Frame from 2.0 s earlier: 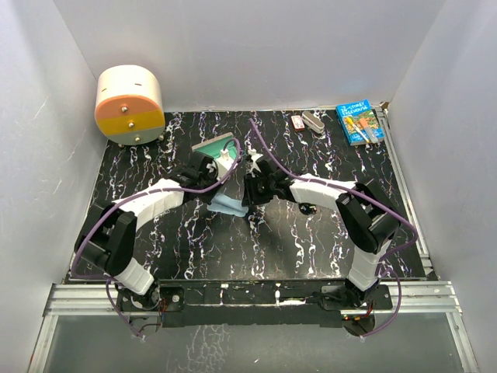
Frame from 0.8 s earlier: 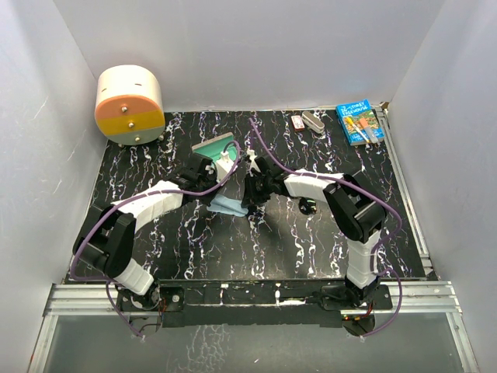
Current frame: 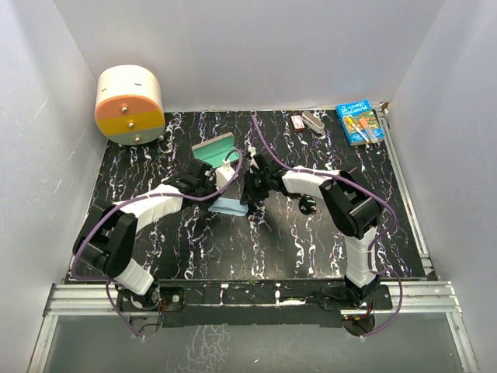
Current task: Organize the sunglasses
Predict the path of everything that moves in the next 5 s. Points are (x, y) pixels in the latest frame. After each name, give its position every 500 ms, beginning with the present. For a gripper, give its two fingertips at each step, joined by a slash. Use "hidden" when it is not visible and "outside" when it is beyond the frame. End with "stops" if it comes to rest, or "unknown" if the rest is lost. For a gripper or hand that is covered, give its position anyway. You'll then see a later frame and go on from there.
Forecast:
robot's left gripper: (215, 203)/(215, 203) (216, 203)/(216, 203) (213, 208)/(213, 208) (213, 209)/(213, 209) (213, 210)/(213, 210) (211, 215)/(212, 217) (212, 210)/(213, 212) (219, 208)/(219, 208) stops

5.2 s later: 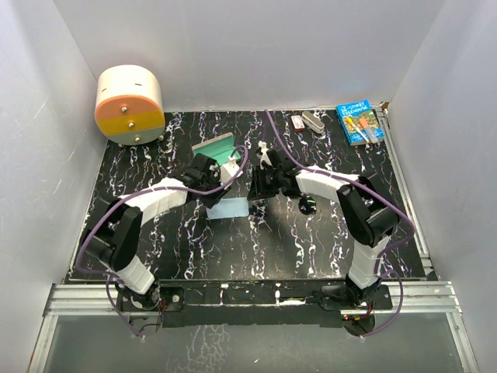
robot's left gripper: (217, 199)/(220, 202) (197, 182)/(206, 191) (199, 190)/(211, 201) (200, 195)/(213, 205) (204, 192)/(214, 200) (204, 193)/(213, 200) (204, 198)/(213, 205) (208, 197)/(216, 204) (210, 198)/(215, 202) (213, 202)/(213, 202) (213, 202)/(213, 202)

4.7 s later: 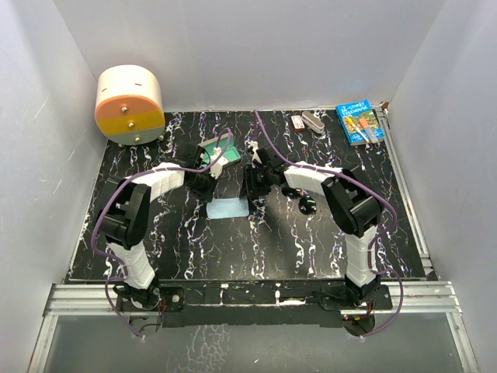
light blue cleaning cloth: (228, 207) (228, 208) (228, 209) (228, 209) (227, 205) (227, 202) (227, 194) (227, 187) (227, 179) (226, 172) (225, 169)
robot's left gripper: (213, 202)/(213, 202) (213, 202)/(213, 202) (213, 203)/(213, 203) (213, 203)/(213, 203) (212, 203)/(212, 203) (211, 195)/(211, 195) (211, 189)/(211, 189) (212, 181)/(212, 181) (211, 174)/(211, 174) (212, 169)/(212, 169) (210, 165)/(210, 165)
robot's right gripper: (241, 196)/(247, 196) (243, 195)/(249, 194) (242, 197)/(247, 196) (241, 200)/(243, 199) (243, 198)/(244, 198) (245, 192)/(246, 192) (243, 185)/(244, 185) (243, 173)/(244, 173) (241, 167)/(242, 167) (238, 156)/(239, 156) (237, 152)/(238, 152)

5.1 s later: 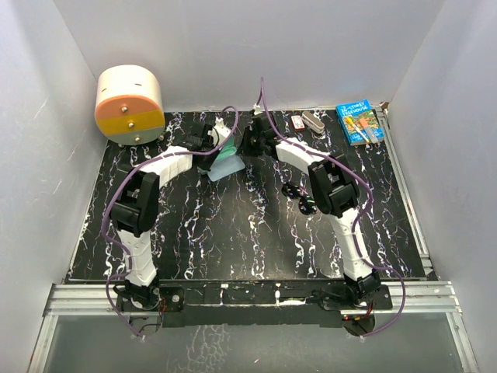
light blue cleaning cloth: (225, 168) (224, 166) (222, 164) (221, 162) (220, 160) stops
robot's left gripper: (209, 164)/(209, 164) (208, 163)/(208, 163) (205, 161)/(205, 161) (205, 157)/(205, 157) (204, 156)/(204, 156) (203, 156)/(203, 156) (203, 156)/(203, 156) (202, 156)/(202, 156) (199, 154)/(205, 159) (198, 152)/(205, 159) (200, 146)/(209, 153)
robot's right gripper: (237, 152)/(238, 152) (235, 150)/(235, 150) (233, 146)/(234, 146) (234, 149)/(235, 150) (233, 147)/(234, 147) (233, 146)/(233, 146) (232, 144)/(233, 145) (232, 147)/(232, 147) (230, 146)/(233, 147) (231, 147)/(239, 149) (263, 146)/(274, 148)

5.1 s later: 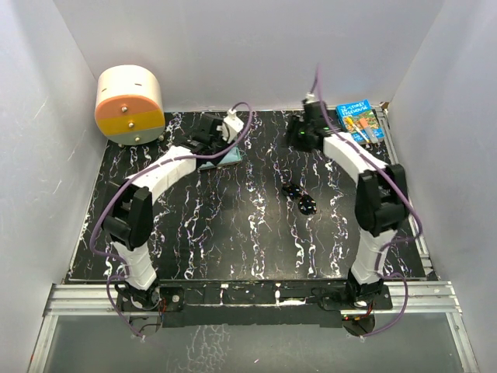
dark sunglasses: (300, 197) (300, 197) (300, 197) (300, 198) (300, 198) (299, 199) (299, 200) (296, 201) (292, 202) (289, 202) (288, 202)
robot's left gripper: (209, 147)/(217, 155) (219, 155)/(227, 164) (216, 155)/(225, 164) (216, 157)/(225, 166) (215, 158)/(224, 167) (215, 159)/(224, 168) stops
robot's right gripper: (282, 145)/(294, 147) (308, 175)/(319, 179) (301, 184)/(309, 187) (300, 185)/(304, 187) (302, 184)/(308, 188) (299, 186)/(303, 189) (299, 188)/(301, 189) (297, 190)/(301, 193) (298, 193)/(298, 193) (294, 195)/(297, 198) (293, 195)/(296, 198)

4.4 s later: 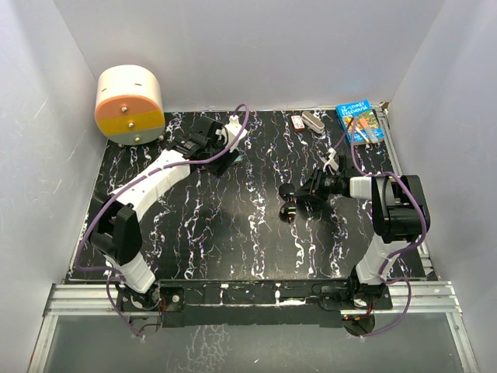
dark sunglasses: (289, 202) (288, 202) (287, 200) (281, 194) (263, 191) (234, 203) (211, 218) stops
robot's left gripper: (216, 162)/(225, 171) (216, 162)/(225, 171) (216, 162)/(225, 171) (216, 162)/(225, 171) (203, 157)/(213, 164) (183, 154)/(194, 160) (173, 154)/(184, 160) (182, 162)/(194, 170) (213, 203)/(217, 219) (213, 205)/(213, 224) (215, 205)/(214, 223)
robot's right gripper: (295, 194)/(297, 196) (293, 196)/(296, 198) (286, 198)/(288, 200) (281, 191)/(282, 191) (266, 188)/(267, 188) (233, 201)/(233, 200) (209, 216)/(212, 213) (238, 184)/(244, 185) (262, 184)/(268, 187) stops

